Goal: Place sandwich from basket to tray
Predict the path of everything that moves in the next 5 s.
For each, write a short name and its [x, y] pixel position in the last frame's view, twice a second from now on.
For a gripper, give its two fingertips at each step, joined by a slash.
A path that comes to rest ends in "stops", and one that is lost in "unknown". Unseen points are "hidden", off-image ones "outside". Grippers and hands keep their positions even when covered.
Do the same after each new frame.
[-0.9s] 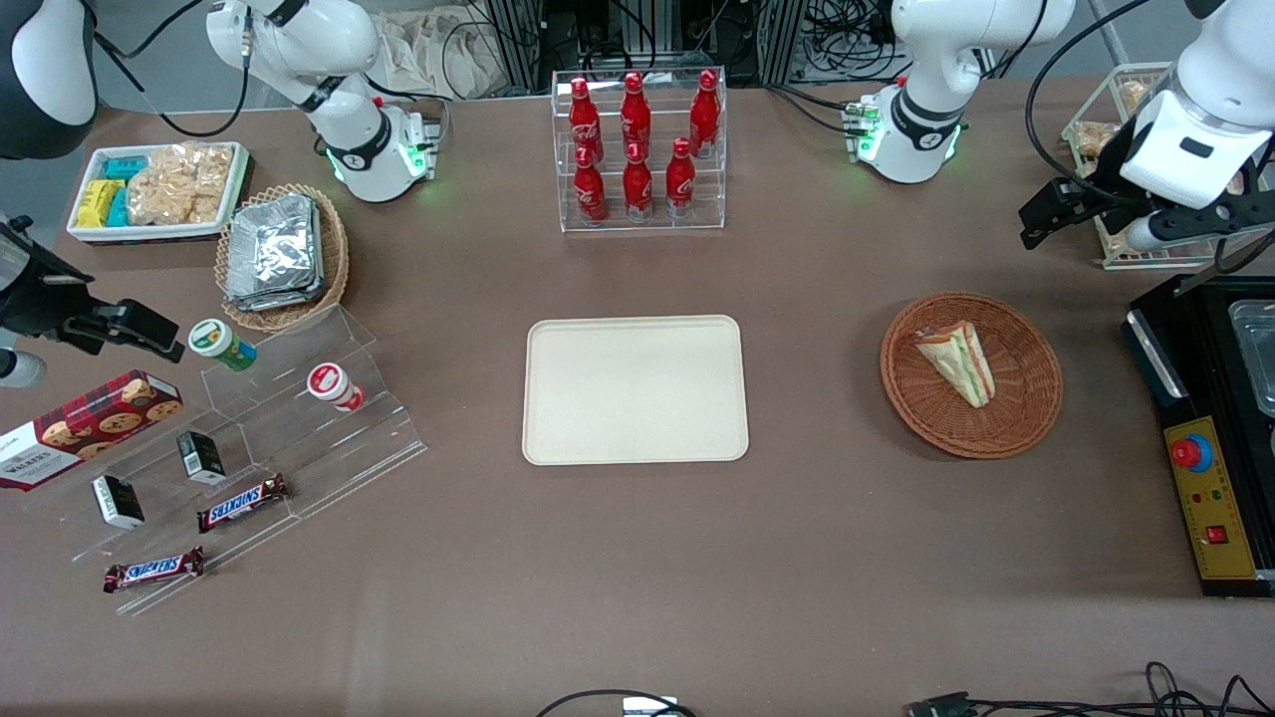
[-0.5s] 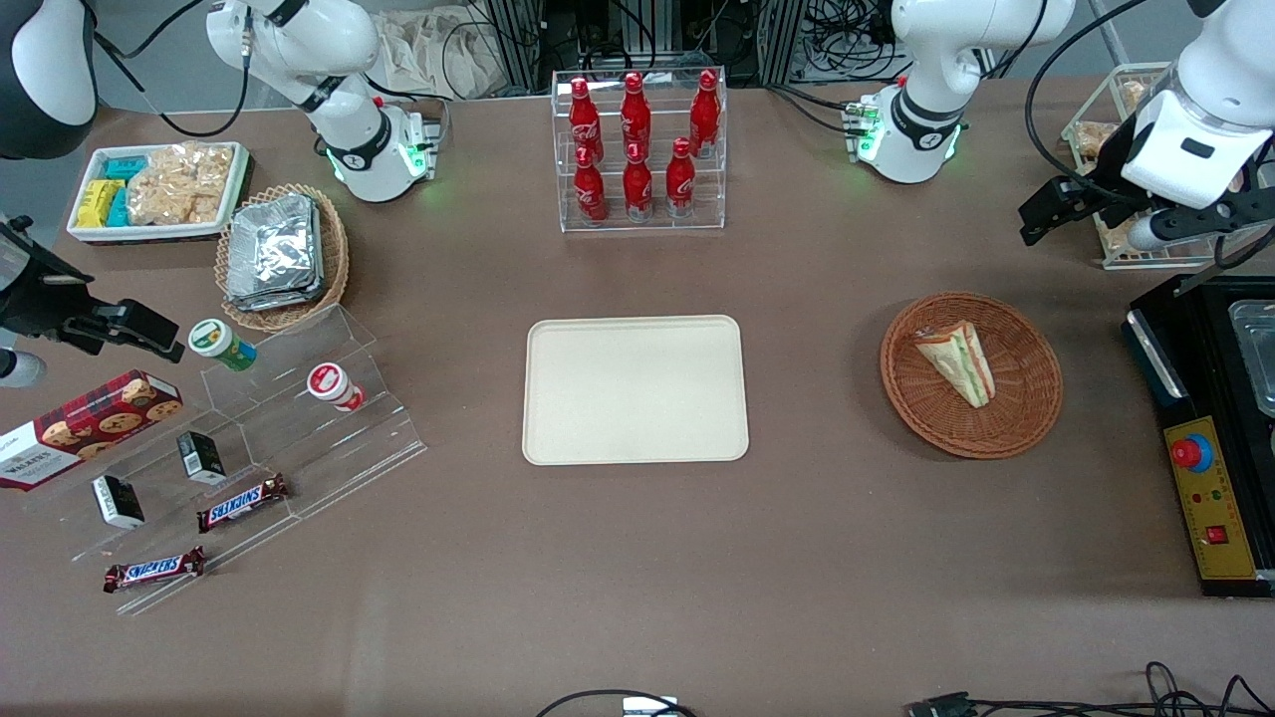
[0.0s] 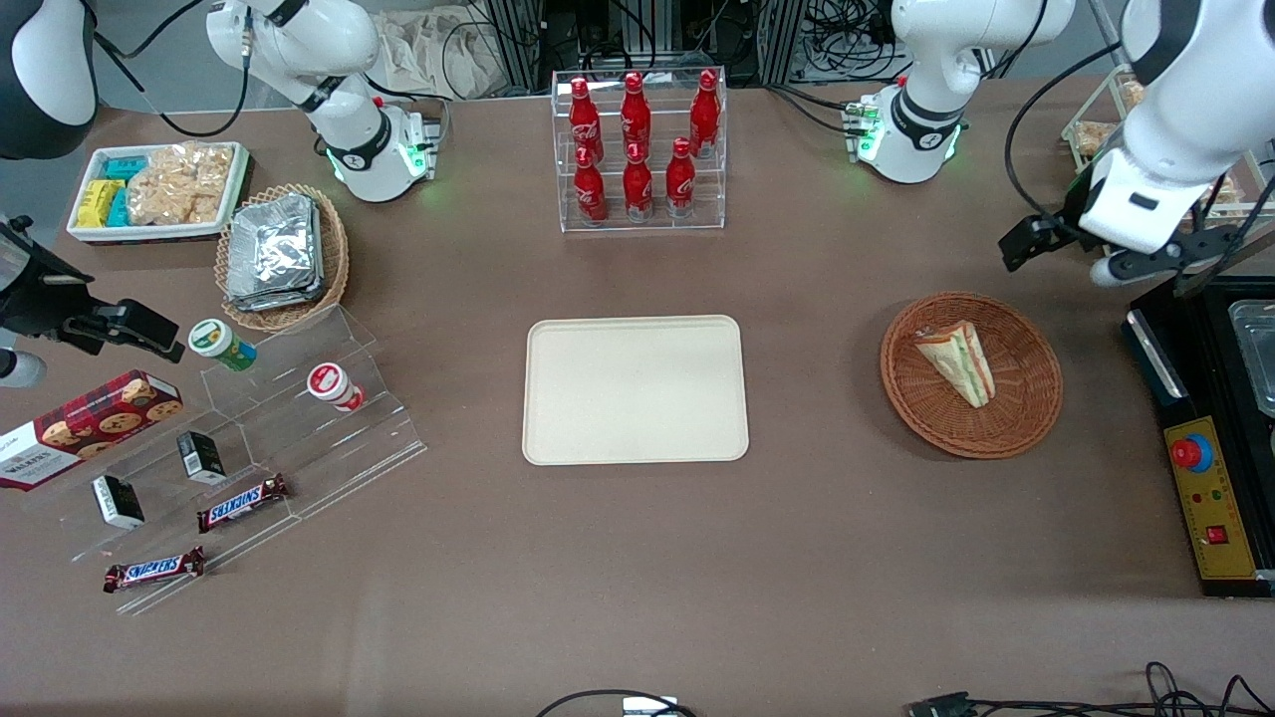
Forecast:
wrapped triangular sandwich: [960, 363] [960, 363] [960, 363] [960, 364] [960, 367] [978, 349] [1027, 304] [1010, 287] [811, 296] [738, 332] [720, 377]
gripper: [1010, 267]/[1080, 247] [985, 326]/[1041, 306] [951, 361]/[998, 339] [937, 367]/[980, 347] [948, 364]/[964, 356] [966, 351]/[975, 346] [1034, 282]/[1046, 277] [1018, 277]/[1034, 273] [770, 260]/[785, 258] [726, 299]/[740, 298] [709, 353]/[721, 353]

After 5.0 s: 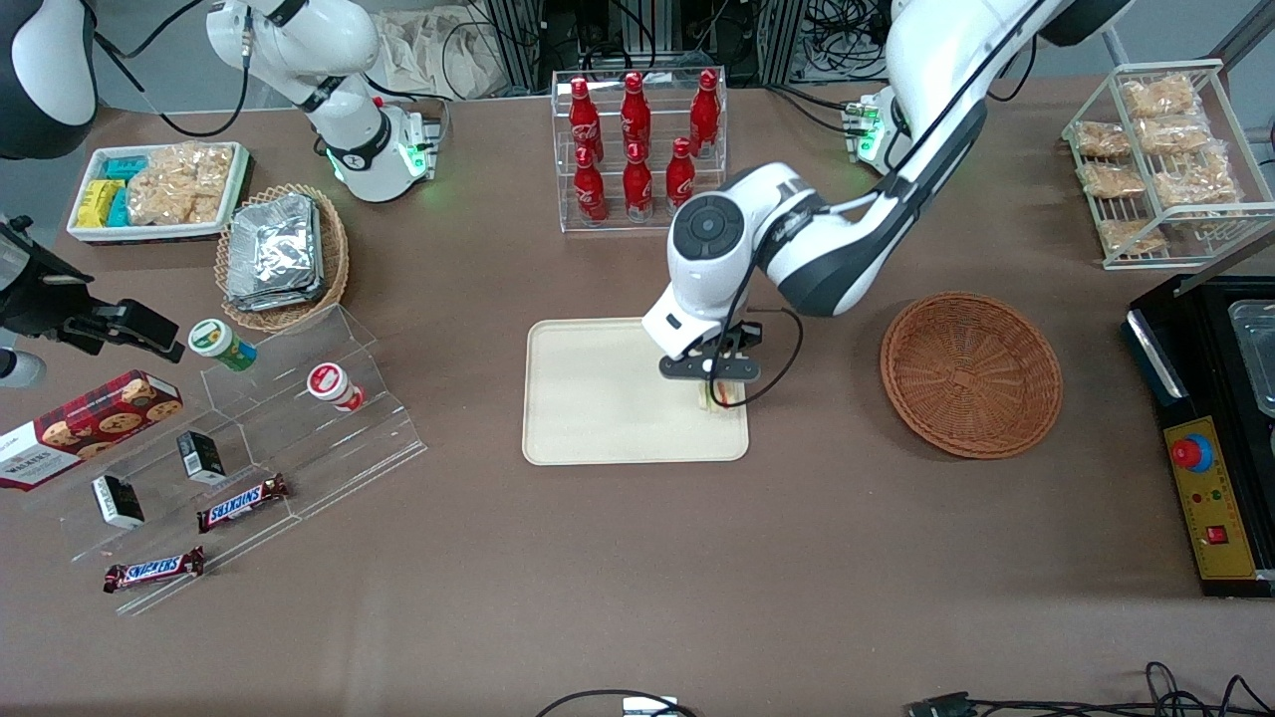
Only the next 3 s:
wrapped triangular sandwich: [719, 378] [708, 396] stops
gripper: [709, 354]/[720, 354] [701, 380]/[712, 380] [701, 390]/[711, 390] [685, 390]/[727, 390] [679, 392]/[732, 390] [695, 384]/[756, 378] [857, 339]/[931, 323]

